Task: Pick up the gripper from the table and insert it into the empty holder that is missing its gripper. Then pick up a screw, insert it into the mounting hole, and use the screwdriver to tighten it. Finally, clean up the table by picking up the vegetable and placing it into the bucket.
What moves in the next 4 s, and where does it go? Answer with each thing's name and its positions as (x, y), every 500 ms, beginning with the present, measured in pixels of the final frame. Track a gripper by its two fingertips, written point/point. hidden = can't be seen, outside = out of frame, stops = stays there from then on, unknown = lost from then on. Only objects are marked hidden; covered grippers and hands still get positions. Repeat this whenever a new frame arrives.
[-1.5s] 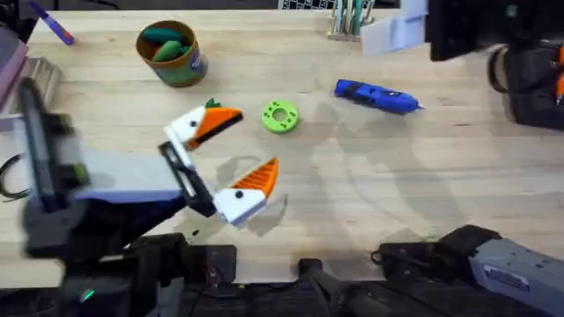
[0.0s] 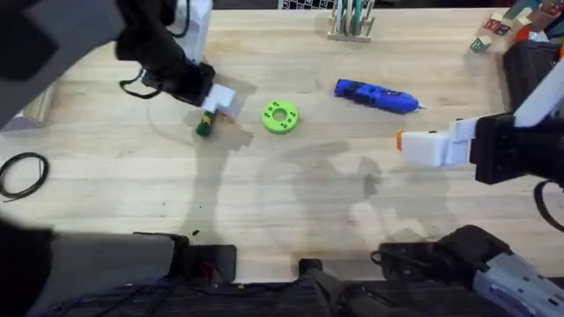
small green toy vegetable: (209, 118) (210, 119) (212, 119) (209, 111) (187, 66) (165, 20) (167, 21) (174, 33) (179, 41)
left gripper: (194, 100)/(231, 121) (198, 106)/(227, 123) (203, 113)/(223, 124) (202, 109)/(215, 117) (181, 63)/(195, 70) (160, 17)/(175, 23) (154, 17)/(180, 23) (151, 28)/(191, 34) (150, 34)/(197, 41)

